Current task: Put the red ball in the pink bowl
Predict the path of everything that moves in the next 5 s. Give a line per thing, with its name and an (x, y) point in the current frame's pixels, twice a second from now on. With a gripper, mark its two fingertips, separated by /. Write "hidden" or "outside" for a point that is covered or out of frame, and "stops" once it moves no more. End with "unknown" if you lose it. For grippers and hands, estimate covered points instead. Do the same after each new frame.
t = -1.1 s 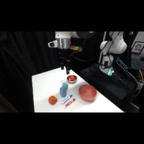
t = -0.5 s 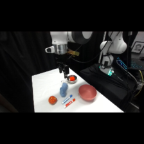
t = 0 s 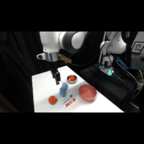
red patterned ball: (53, 100) (53, 100) (53, 100) (53, 100) (53, 100) (53, 100) (52, 100) (50, 98) (50, 94) (56, 88) (67, 82)
black robot gripper: (54, 78)/(58, 84) (49, 84)/(51, 91) (49, 90)/(51, 97) (50, 94)/(52, 101) (51, 97)/(53, 104) (52, 99)/(53, 105) (52, 100)/(53, 104) (50, 99)/(50, 101) (50, 94)/(51, 96) (56, 88)/(57, 90) (67, 83)/(69, 85)

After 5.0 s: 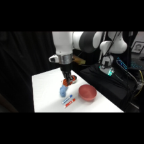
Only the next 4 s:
red patterned ball: (67, 82) (75, 83) (82, 83) (85, 86) (85, 89) (85, 92) stops
black robot gripper: (67, 83)/(69, 85) (75, 83)/(76, 85) (82, 83)/(84, 85) (85, 86)/(87, 87) (85, 89)/(87, 90) (84, 89)/(89, 92) (83, 86)/(91, 91) (84, 81)/(91, 86) (83, 77)/(92, 82)

